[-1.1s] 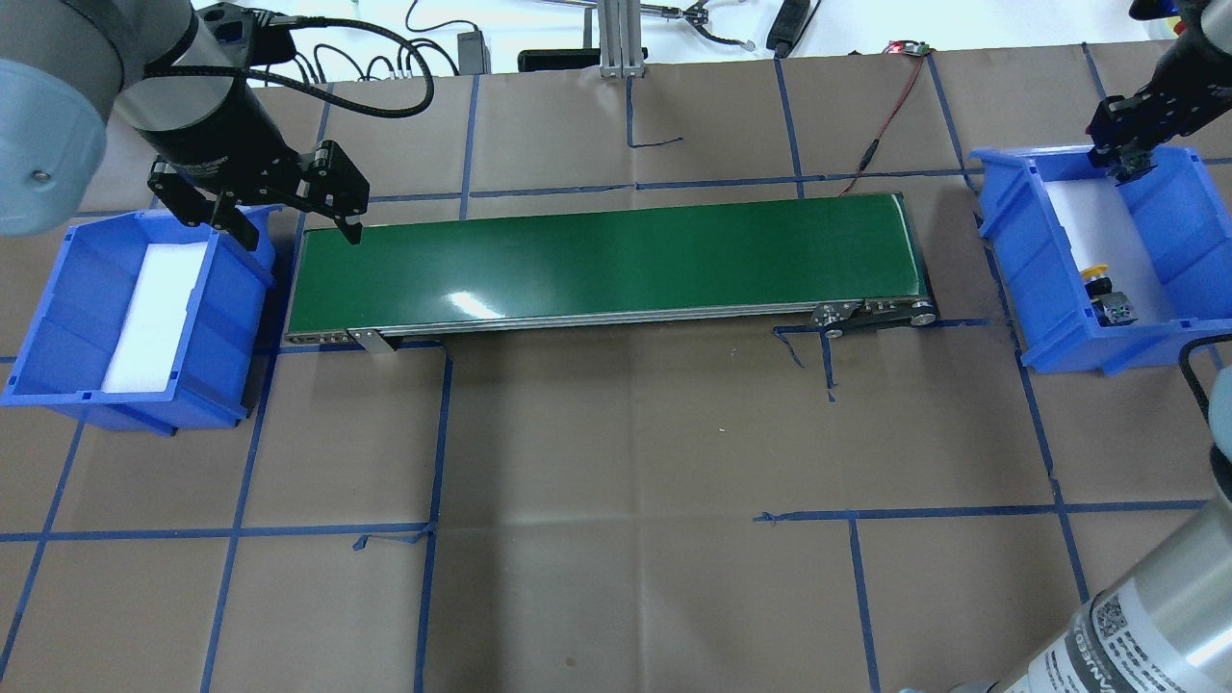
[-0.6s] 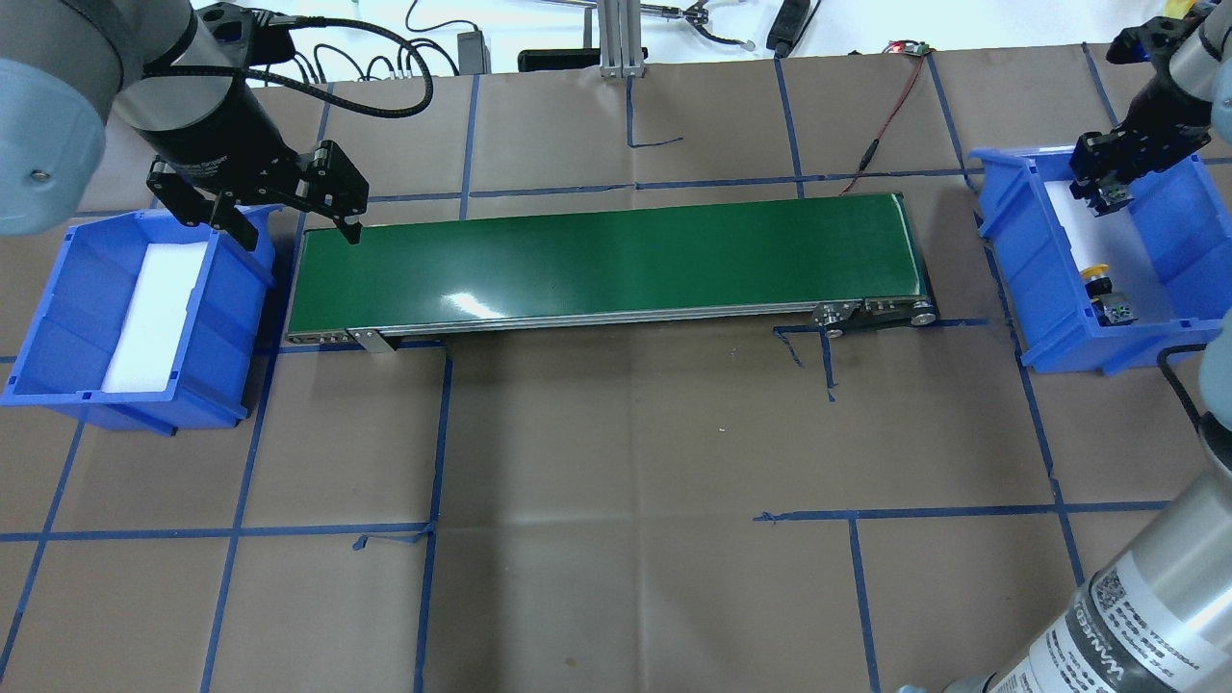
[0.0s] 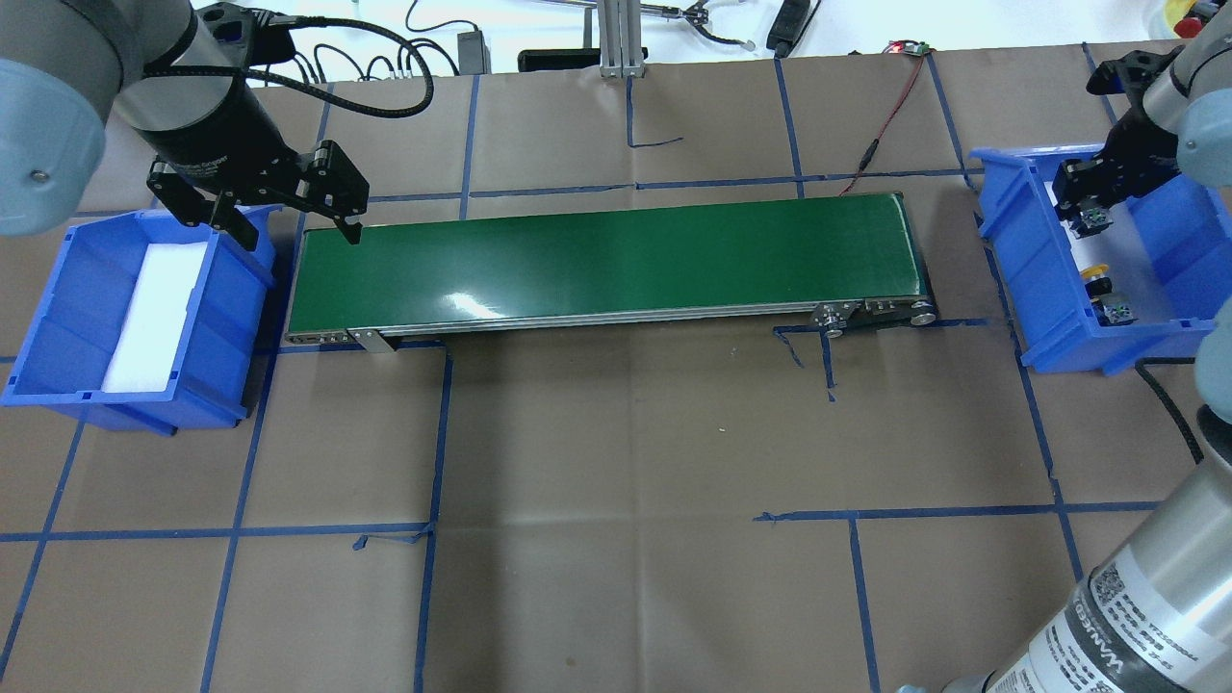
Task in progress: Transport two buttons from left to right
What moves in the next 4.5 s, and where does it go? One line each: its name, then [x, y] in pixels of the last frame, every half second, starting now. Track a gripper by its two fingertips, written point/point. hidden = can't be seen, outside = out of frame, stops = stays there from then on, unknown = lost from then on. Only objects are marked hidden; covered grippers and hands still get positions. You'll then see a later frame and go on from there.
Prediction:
robot's right gripper: [1057, 219]/[1088, 216] [1052, 225]/[1085, 222] [1048, 213]/[1115, 208] [1103, 141]/[1185, 132] [1017, 83]/[1102, 71] [904, 151]/[1001, 150] [879, 206]/[983, 209] stops

